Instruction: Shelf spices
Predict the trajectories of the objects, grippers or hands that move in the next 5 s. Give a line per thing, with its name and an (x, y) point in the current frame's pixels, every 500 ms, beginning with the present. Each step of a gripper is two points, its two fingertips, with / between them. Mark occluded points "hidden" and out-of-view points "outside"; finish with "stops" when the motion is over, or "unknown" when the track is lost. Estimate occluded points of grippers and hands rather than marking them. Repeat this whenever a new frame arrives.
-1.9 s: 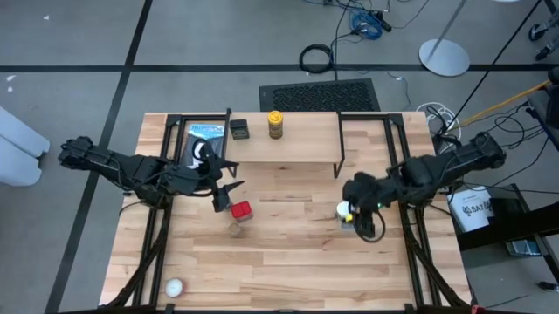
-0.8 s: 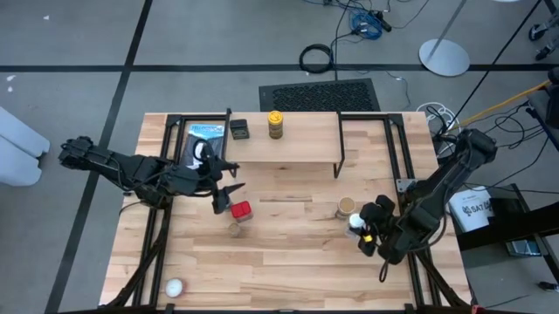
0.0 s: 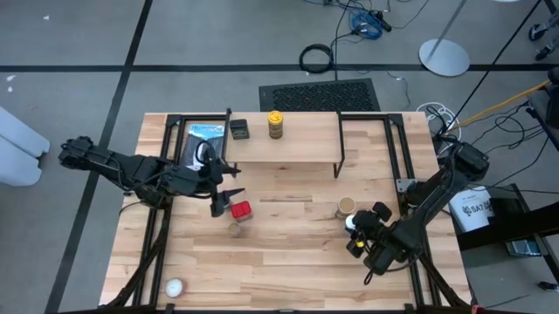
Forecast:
robot's left gripper: (242, 172)/(245, 189) (242, 173)/(245, 191) (242, 173)/(244, 191) (241, 174)/(244, 191) (241, 174)/(244, 192) (241, 174)/(244, 192) (242, 176)/(244, 193) (242, 174)/(244, 192) (238, 155)/(244, 172) (241, 131)/(248, 149) (247, 106)/(258, 122)
robot's right gripper: (347, 228)/(354, 219) (345, 223)/(353, 215) (344, 220)/(351, 212) (344, 220)/(351, 212) (344, 221)/(353, 210) (347, 220)/(356, 209) (347, 220)/(356, 209) (346, 220)/(358, 207) (345, 218)/(358, 205) (335, 201)/(349, 186) (326, 175)/(341, 160)

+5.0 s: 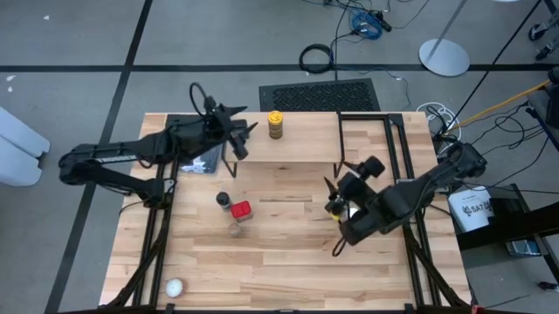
spice jar with yellow lid: (275, 125) (275, 125) (275, 125) (275, 125) (275, 125) (275, 125) (275, 125) (276, 125) (276, 126) (277, 126) (278, 140)
robot's left gripper: (247, 106)/(258, 122) (259, 113)/(264, 129) (257, 111)/(262, 126) (266, 114)/(270, 129) (265, 110)/(272, 129) (272, 109)/(280, 128) (274, 111)/(280, 130) (275, 113)/(280, 129) (275, 114)/(279, 127) (276, 113)/(280, 125) (276, 119)/(278, 133)
robot's right gripper: (326, 175)/(341, 160) (322, 151)/(330, 131) (311, 146)/(315, 126) (314, 145)/(317, 129) (321, 151)/(325, 134) (321, 149)/(325, 132) (321, 148)/(325, 132) (320, 147)/(324, 130) (320, 147)/(324, 130) (319, 147)/(323, 130) (304, 152)/(307, 136)

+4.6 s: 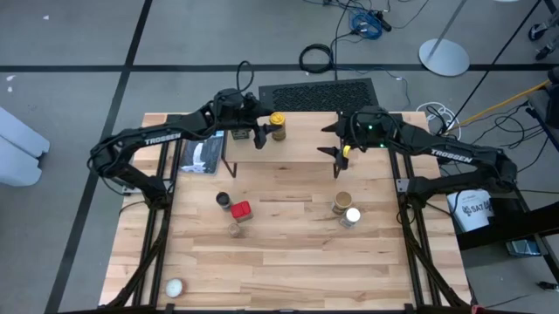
spice jar with yellow lid: (278, 126) (279, 144) (279, 161) (281, 163) (283, 165) (285, 167) (286, 167) (286, 167) (289, 170) (308, 181) (327, 192)
robot's left gripper: (276, 113)/(280, 126) (276, 123)/(277, 137) (280, 147)/(279, 163) (282, 152)/(282, 168) (282, 152)/(282, 169) (285, 154)/(285, 170) (286, 154)/(286, 170) (286, 155)/(286, 170) (285, 151)/(285, 174) (270, 141)/(269, 168) (264, 157)/(259, 185)
robot's right gripper: (318, 148)/(321, 131) (303, 154)/(306, 138) (299, 167)/(300, 149) (293, 178)/(293, 158) (282, 179)/(283, 157) (281, 178)/(282, 157) (278, 177)/(279, 161) (279, 175)/(279, 163) (280, 177)/(280, 164) (290, 176)/(290, 163) (322, 200)/(319, 187)

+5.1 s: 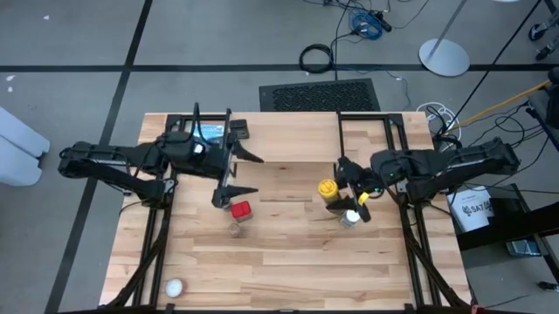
spice jar with yellow lid: (331, 194) (317, 201) (304, 207) stops
robot's left gripper: (264, 162)/(258, 190) (267, 165)/(266, 193) (287, 188)/(284, 214) (295, 190)/(292, 215) (298, 189)/(296, 213) (303, 190)/(300, 215) (309, 193)/(306, 216) (306, 196)/(304, 216) stops
robot's right gripper: (326, 206)/(323, 194) (311, 208)/(312, 195) (301, 215)/(303, 202) stops

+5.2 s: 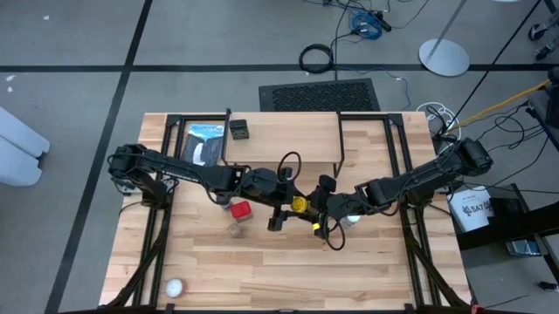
spice jar with yellow lid: (302, 207) (303, 211) (303, 210) (311, 197) (318, 189) (321, 204) stops
robot's left gripper: (306, 200)/(303, 216) (305, 202)/(302, 218) (306, 200)/(302, 216) (312, 183)/(310, 201) (319, 180)/(318, 196) (324, 195)/(322, 210) stops
robot's right gripper: (299, 215)/(302, 199) (302, 223)/(303, 203) (327, 214)/(329, 196) (350, 198)/(355, 182) (350, 194)/(355, 177) stops

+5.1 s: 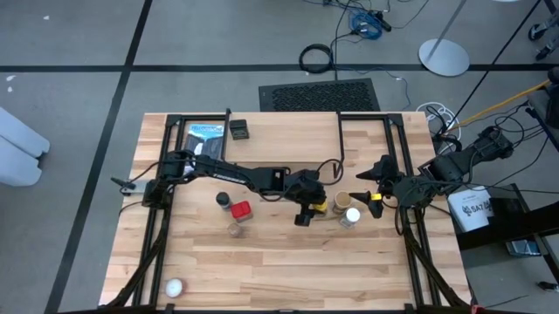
robot's left gripper: (326, 197)/(323, 213) (328, 197)/(325, 212) (329, 199)/(326, 214) (331, 198)/(328, 214) (333, 198)/(331, 214) (334, 193)/(331, 209) (298, 160)/(299, 178) (248, 119)/(253, 136) (236, 108)/(240, 127) (240, 115)/(241, 133) (238, 118)/(239, 134)
robot's right gripper: (350, 194)/(356, 177) (350, 194)/(356, 177) (350, 194)/(356, 177) (350, 194)/(356, 178) (350, 194)/(356, 178) (350, 194)/(356, 178) (343, 191)/(347, 172) (337, 174)/(343, 154) (335, 168)/(341, 147) (333, 170)/(338, 149) (331, 172)/(335, 151)

